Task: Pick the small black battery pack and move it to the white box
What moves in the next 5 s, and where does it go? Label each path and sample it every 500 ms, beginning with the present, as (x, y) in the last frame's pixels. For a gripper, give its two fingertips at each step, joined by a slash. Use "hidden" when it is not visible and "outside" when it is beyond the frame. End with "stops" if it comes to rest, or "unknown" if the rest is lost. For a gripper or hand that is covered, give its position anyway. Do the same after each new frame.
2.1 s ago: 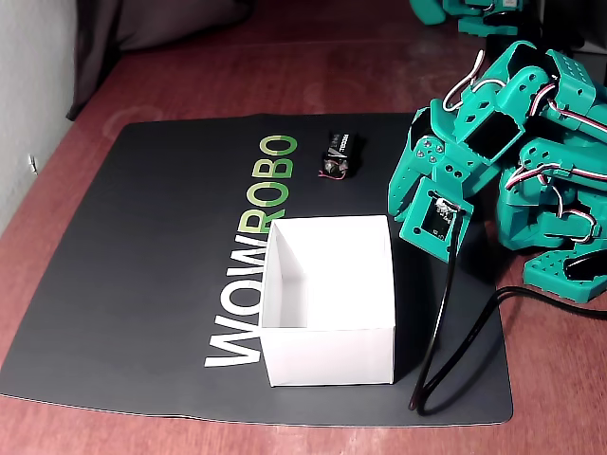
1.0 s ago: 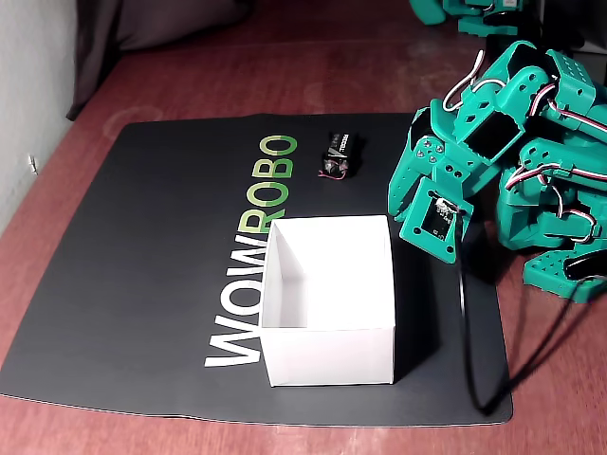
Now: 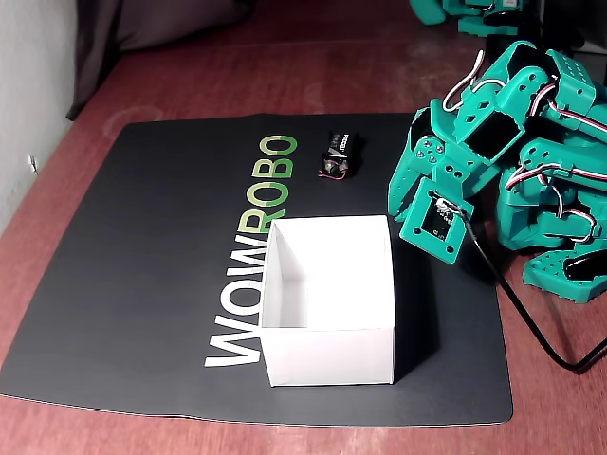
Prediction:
gripper: (392, 217)/(392, 217) (392, 217)/(392, 217) (392, 217)/(392, 217) (392, 217)/(392, 217) (391, 211)/(391, 211) (375, 131)/(375, 131) (334, 69)/(334, 69) (308, 82)/(308, 82) (343, 101)/(343, 101) (349, 111)/(324, 98) (347, 129)/(320, 120)

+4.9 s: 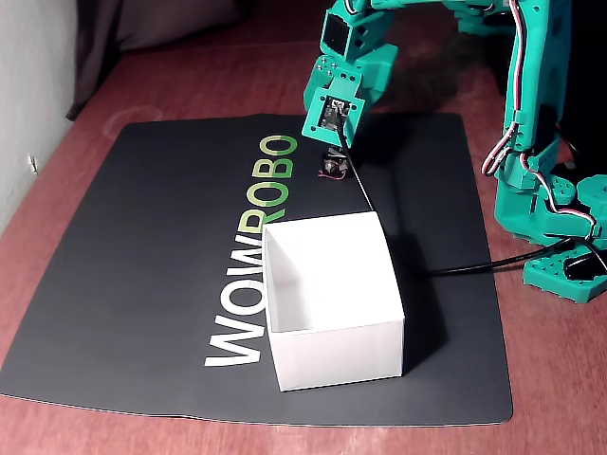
gripper: (343, 126)/(317, 116) (356, 145)/(328, 140) (349, 150)/(320, 145) (349, 160)/(321, 154) (357, 169)/(329, 165) (357, 168)/(334, 165) (359, 167)/(340, 164) (359, 167)/(340, 163) (358, 165)/(339, 162) (348, 148)/(333, 144) (340, 144)/(325, 140)

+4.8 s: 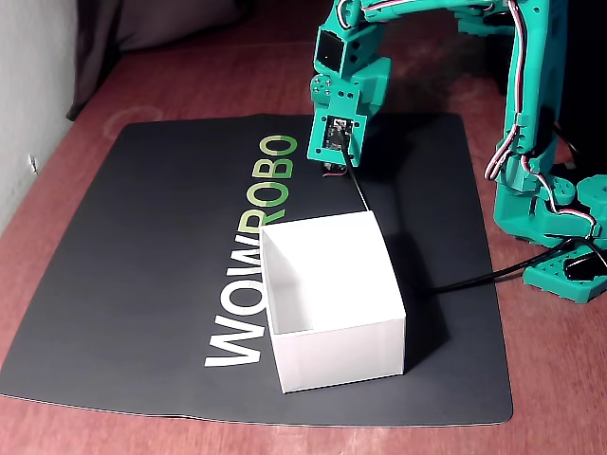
small black battery pack: (340, 153) (340, 153) hidden hidden hidden hidden hidden hidden (281, 64) (297, 127) (324, 207)
gripper: (340, 143)/(329, 141) (340, 144)/(320, 140) (338, 144)/(319, 140) (366, 165)/(346, 163) (367, 165)/(348, 163) (367, 165)/(348, 163) (367, 164)/(349, 161) (355, 149)/(339, 146) (298, 86)/(281, 78) (289, 116)/(272, 108) (341, 224)/(326, 224)

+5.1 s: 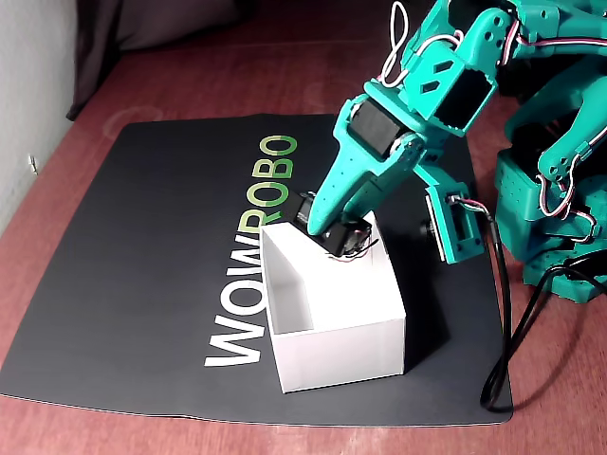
small black battery pack: (330, 224) (312, 237) (327, 248) (332, 267) (312, 297) (291, 328) (287, 334) stops
gripper: (336, 230)/(322, 230) (317, 250)/(303, 248) (333, 262)/(314, 256) (351, 267)/(332, 263) (343, 266)/(318, 259) (331, 246)/(302, 235) (328, 130)/(323, 124) (389, 178)/(386, 176) (389, 213)/(386, 212) (391, 222)/(388, 220) (391, 222)/(388, 220)

